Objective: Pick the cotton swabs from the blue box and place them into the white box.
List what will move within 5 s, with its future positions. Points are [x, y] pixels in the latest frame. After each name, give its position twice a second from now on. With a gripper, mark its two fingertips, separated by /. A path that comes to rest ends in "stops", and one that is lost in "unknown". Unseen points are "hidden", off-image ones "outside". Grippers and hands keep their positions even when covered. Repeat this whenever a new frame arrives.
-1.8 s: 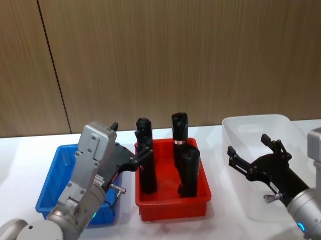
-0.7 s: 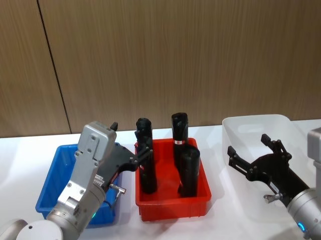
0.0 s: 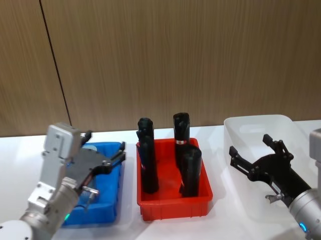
cotton swab jar with blue lid: [86, 187] [86, 187] [86, 187] [85, 187] [85, 187] [86, 187] [86, 187] [84, 187] [82, 178] [92, 168] [109, 160]
robot's left gripper: [88, 136]/[120, 148] [65, 148]/[96, 156] [60, 160]/[90, 165] [62, 169]/[91, 172] [64, 174]/[92, 177] [66, 179]/[93, 182] [70, 179]/[97, 182] [73, 178]/[93, 180] [71, 172]/[89, 174] [78, 152]/[96, 156] [92, 137]/[109, 144]

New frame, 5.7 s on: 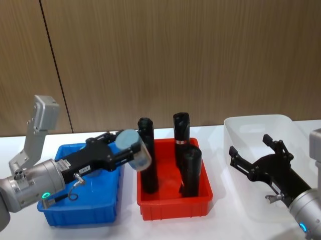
cotton swab jar with blue lid: [133, 149] [153, 166] [164, 179] [166, 182] [168, 184] stops
robot's left gripper: [122, 137]/[136, 148] [145, 149]/[156, 164] [159, 161]/[167, 179] [162, 164]/[170, 182] stops
robot's right gripper: [231, 148]/[263, 136] [231, 148]/[263, 136] [231, 148]/[263, 136] [224, 150]/[256, 136] [210, 158]/[237, 139] [203, 174]/[225, 152] [194, 187]/[213, 162] [187, 199]/[204, 173] [181, 204]/[198, 176] [171, 204]/[187, 176] [161, 203]/[178, 174]

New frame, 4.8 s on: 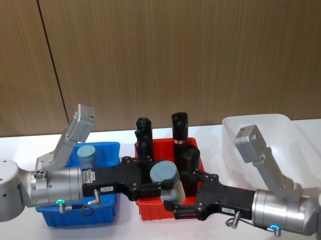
cotton swab jar with blue lid: [168, 184] [165, 186] [163, 189] [161, 191] [181, 178] [201, 165] [221, 152] [254, 137] [256, 179] [258, 184] [259, 189]
robot's left gripper: [164, 166]/[171, 184] [164, 166]/[171, 184] [164, 166]/[171, 184] [163, 164]/[172, 187] [161, 162]/[172, 189] [161, 162]/[172, 189] [161, 162]/[172, 189] [161, 162]/[172, 189] [161, 162]/[172, 189] [161, 161]/[172, 189] [159, 157]/[175, 183]
robot's right gripper: [165, 203]/[181, 174] [158, 203]/[174, 174] [155, 200]/[167, 177] [152, 198]/[163, 180] [155, 196]/[165, 178] [176, 180]/[188, 164] [211, 157]/[224, 144] [242, 139]/[257, 129] [249, 143]/[268, 131] [246, 147]/[269, 132] [237, 149]/[262, 134]

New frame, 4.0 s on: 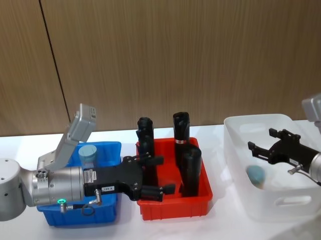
cotton swab jar with blue lid: [256, 179] [258, 184] [259, 189] [260, 193] stops
robot's left gripper: [161, 162]/[172, 189] [161, 161]/[172, 189] [159, 157]/[175, 183] [155, 151]/[174, 176] [148, 145]/[172, 167] [139, 139]/[166, 159] [128, 132]/[158, 150] [117, 128]/[149, 143] stops
robot's right gripper: [249, 143]/[268, 131] [246, 147]/[269, 132] [237, 149]/[262, 134] [230, 149]/[259, 136] [231, 148]/[263, 136] [231, 148]/[263, 136] [231, 148]/[263, 136] [231, 148]/[263, 136] [231, 148]/[263, 136] [224, 151]/[255, 137] [214, 152]/[242, 139]

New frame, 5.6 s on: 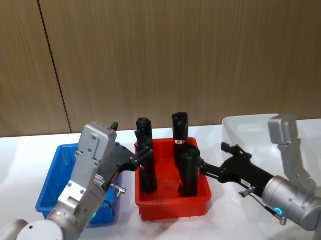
black folded umbrella: [189, 173] [189, 173] [189, 173] [189, 173] [190, 173] [190, 166] [197, 141] [219, 117] [250, 103] [261, 114] [261, 149]
robot's right gripper: [198, 159]/[222, 145] [188, 163]/[211, 149] [180, 163]/[202, 148] [176, 162]/[195, 150] [179, 159]/[191, 151] [180, 151]/[191, 144] [186, 126]/[198, 118] [212, 99]/[226, 92] [244, 86]/[258, 81] [253, 96]/[268, 91] [247, 108]/[272, 99]

